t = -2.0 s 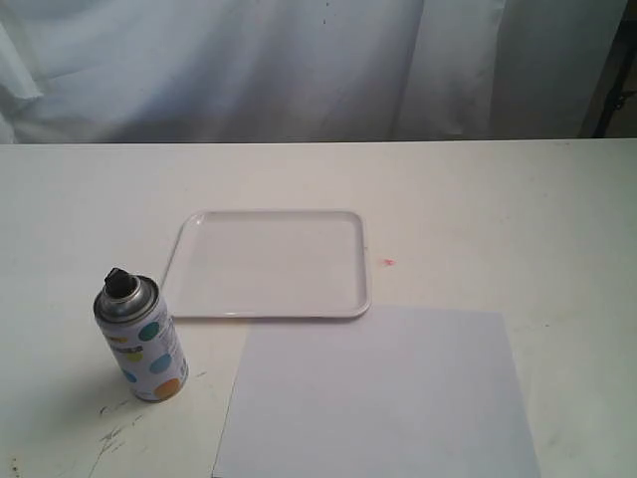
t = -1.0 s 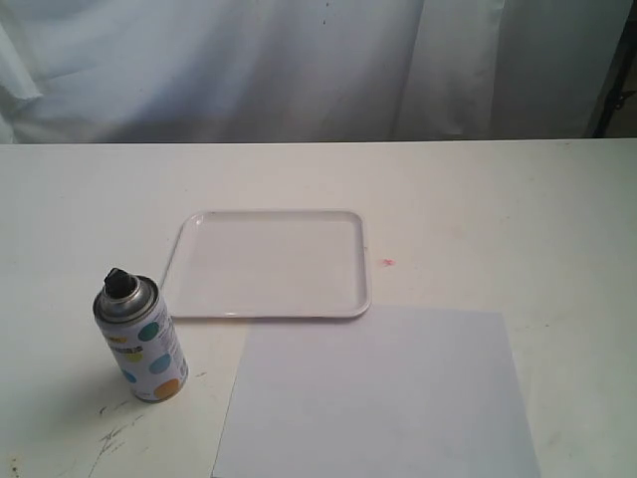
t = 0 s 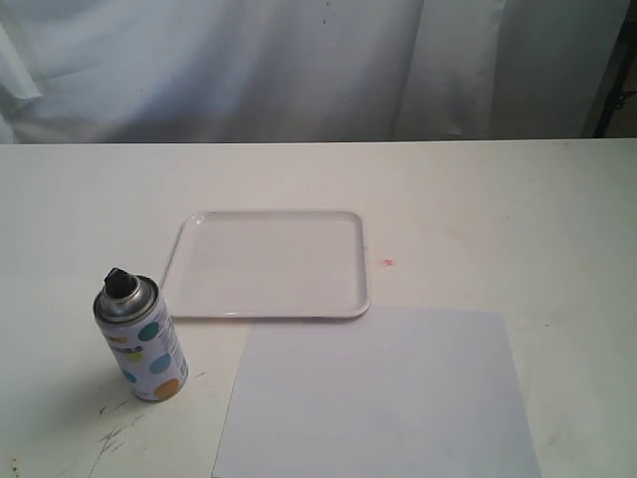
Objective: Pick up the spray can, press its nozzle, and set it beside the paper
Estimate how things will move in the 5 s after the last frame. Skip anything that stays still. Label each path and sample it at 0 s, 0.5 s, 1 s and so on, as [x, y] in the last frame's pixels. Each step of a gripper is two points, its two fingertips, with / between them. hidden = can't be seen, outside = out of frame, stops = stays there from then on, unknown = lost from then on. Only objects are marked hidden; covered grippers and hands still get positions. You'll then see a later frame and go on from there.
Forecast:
robot's left gripper: outside outside [4, 218]/[4, 218] [46, 318]/[46, 318] [16, 314]/[37, 317] [8, 261]/[30, 264] outside/[78, 248] [24, 241]/[111, 289] [7, 243]/[101, 292] [42, 260]/[127, 308] [57, 264]/[137, 304]

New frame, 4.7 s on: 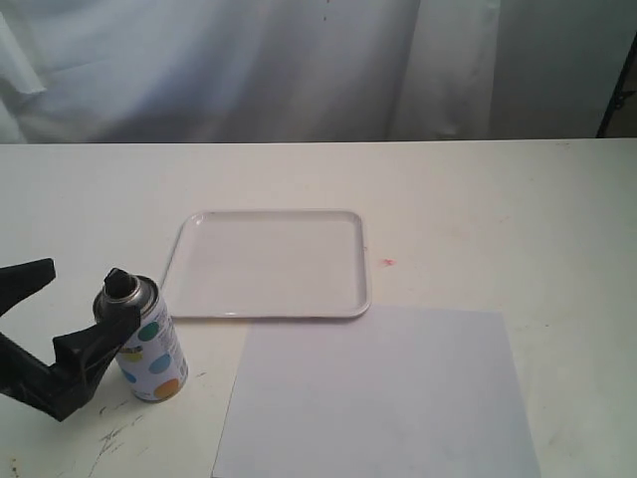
robot's left gripper: [53, 267]/[135, 313] [68, 271]/[145, 310] [89, 298]/[160, 337] [103, 324]/[170, 365] [122, 293]/[184, 337] [125, 290]/[186, 335] [131, 277]/[190, 321] [136, 284]/[193, 330] [142, 312]/[197, 354] [142, 300]/[198, 341] [142, 299]/[197, 340]

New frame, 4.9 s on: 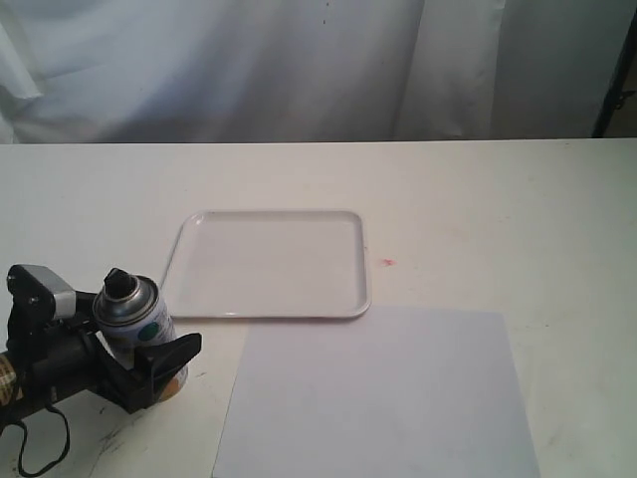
spray can with colored dots: [142, 339] [142, 339] [138, 323] [151, 268] [163, 214] [175, 159] [170, 189] [181, 225] [185, 270] [213, 287] [257, 298]
robot's left gripper: [142, 299]/[198, 340] [145, 302]/[192, 336] [149, 298]/[184, 320] [108, 175]/[149, 180] [138, 151]/[182, 176] [179, 150]/[225, 178] [178, 110]/[227, 143] [194, 204]/[221, 259] [193, 248]/[209, 309] [219, 269]/[229, 335] [254, 279]/[262, 340]

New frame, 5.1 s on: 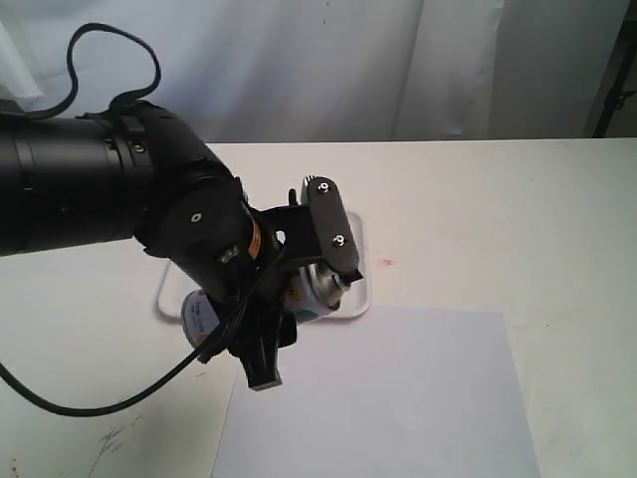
spray can with colored dots: [266, 300] [284, 355] [281, 365] [284, 363] [289, 360] [293, 358] [305, 353] [317, 348] [321, 344] [316, 356] [316, 356]
robot's left gripper: [269, 282]/[280, 343] [290, 338]/[294, 402] [287, 352]/[287, 416] [294, 345]/[294, 408] [294, 349]/[295, 414] [298, 345]/[299, 409] [305, 337]/[306, 401] [317, 348]/[320, 409] [327, 332]/[329, 393] [321, 346]/[321, 405] [321, 346]/[321, 406]
robot's right gripper: outside outside outside outside outside [574, 301]/[574, 301] [505, 300]/[505, 300] [483, 298]/[483, 298] [452, 312]/[452, 312] [423, 330]/[423, 330] [408, 332]/[408, 332]

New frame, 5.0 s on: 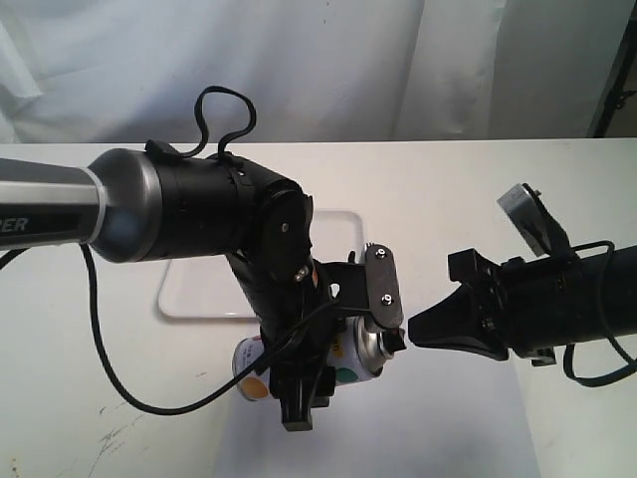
spray can with colored dots: [316, 356] [311, 356] [307, 350] [304, 317] [326, 259] [319, 165] [287, 145] [282, 176] [286, 192] [290, 209] [292, 214]
robot's left gripper: [321, 346]/[321, 406] [317, 346]/[316, 406] [316, 348]/[315, 408] [304, 315]/[314, 369] [340, 256]/[363, 306] [331, 163]/[361, 192] [295, 130]/[318, 157] [301, 177]/[321, 201] [305, 194]/[324, 216] [306, 195]/[329, 222] [298, 143]/[325, 174]
robot's right gripper: [408, 332]/[408, 332] [393, 338]/[393, 338] [394, 339]/[394, 339] [613, 144]/[613, 144] outside outside stops

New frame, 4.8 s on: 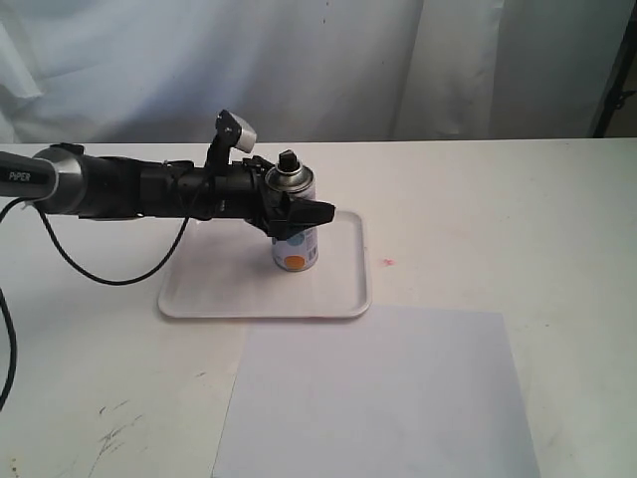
robot's left gripper: [307, 182]/[332, 212] [250, 56]/[268, 69] [236, 20]/[243, 26] [209, 54]/[212, 55] [141, 120]/[141, 120] [57, 132]/[57, 132] outside outside outside outside outside

